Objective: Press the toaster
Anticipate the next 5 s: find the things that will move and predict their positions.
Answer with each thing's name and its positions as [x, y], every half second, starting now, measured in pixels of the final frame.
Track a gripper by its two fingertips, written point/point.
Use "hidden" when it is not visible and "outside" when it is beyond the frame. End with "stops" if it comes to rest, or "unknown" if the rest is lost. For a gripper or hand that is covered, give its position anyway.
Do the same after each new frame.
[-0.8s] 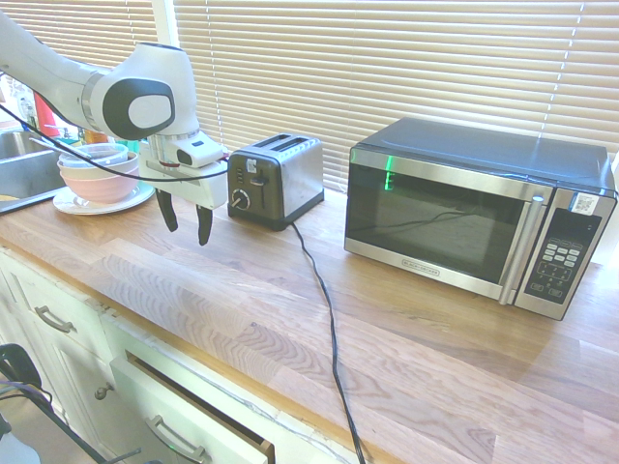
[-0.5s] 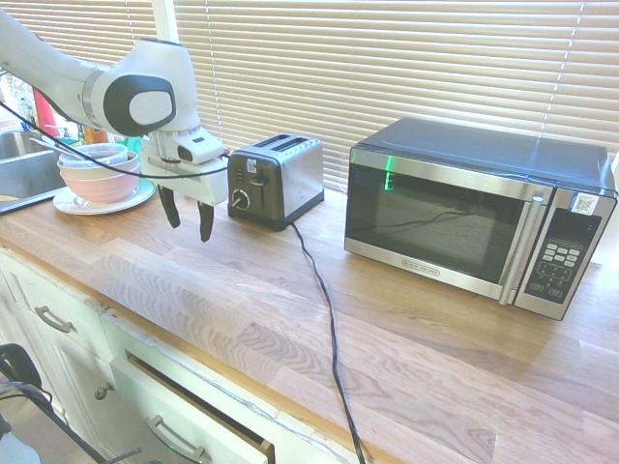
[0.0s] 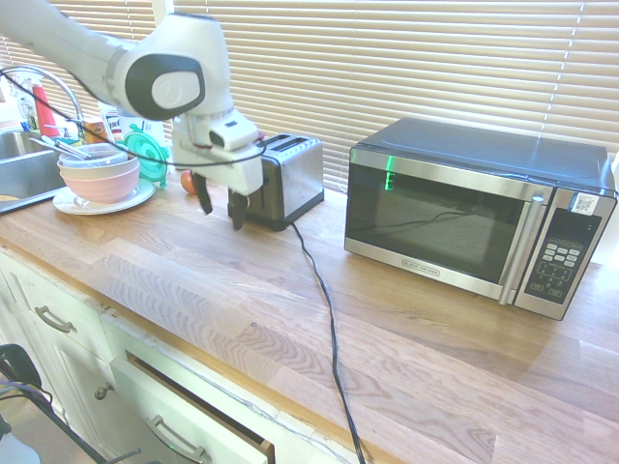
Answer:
black toaster lever: hidden [257, 182] [257, 182] [257, 182] [257, 182] [257, 182] [257, 182] [257, 182] [258, 187] [258, 199] [260, 201]
gripper: [242, 220]/[214, 206] [279, 152]/[248, 147] [272, 146]/[240, 142] [273, 147]/[242, 142] [269, 149]/[244, 145] [264, 155]/[253, 153] [256, 161]/[254, 161] [259, 173]/[259, 173] [259, 178]/[259, 178] [260, 191]/[260, 191] [256, 194]/[256, 194]

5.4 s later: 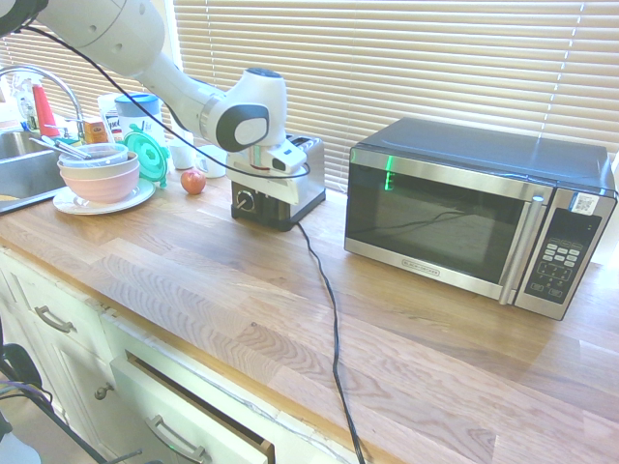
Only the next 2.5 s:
gripper: [265, 222]/[265, 222] [272, 215]/[272, 215] [270, 181]/[270, 181] [230, 206]/[230, 206] [216, 213]/[216, 213] [217, 219]/[211, 217]

